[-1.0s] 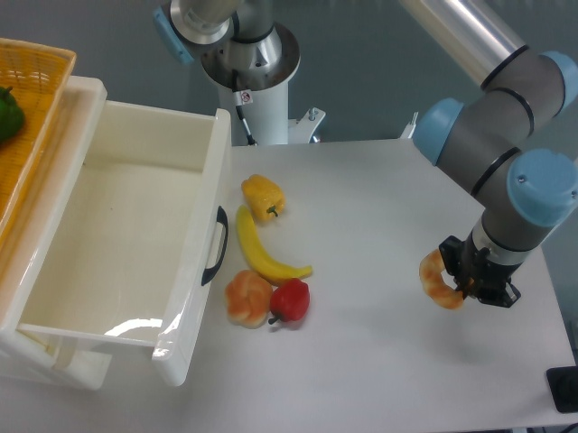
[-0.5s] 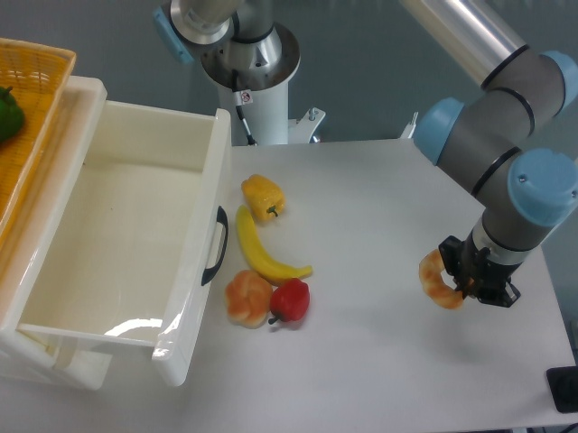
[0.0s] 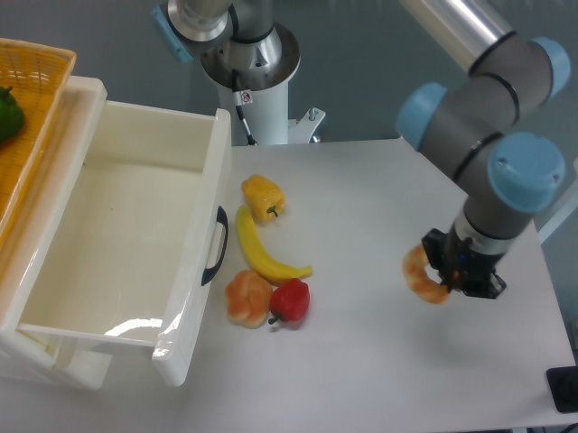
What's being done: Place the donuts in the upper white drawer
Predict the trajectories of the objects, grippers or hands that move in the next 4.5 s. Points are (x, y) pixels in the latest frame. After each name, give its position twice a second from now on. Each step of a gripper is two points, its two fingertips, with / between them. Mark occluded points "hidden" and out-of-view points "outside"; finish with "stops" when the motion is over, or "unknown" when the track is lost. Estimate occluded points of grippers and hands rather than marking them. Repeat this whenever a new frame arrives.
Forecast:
braided ring donut: (427, 274) (368, 256) (283, 229) (180, 211) (114, 203) (89, 234) (83, 241) stops
gripper: (452, 288)/(452, 288) (391, 271)/(391, 271) (312, 242)/(312, 242) (199, 232)/(199, 232) (143, 224)/(129, 207) (159, 239)/(117, 193) (175, 242)/(130, 198) (314, 260)/(258, 228) (419, 281)/(370, 252) (453, 293)/(412, 259)

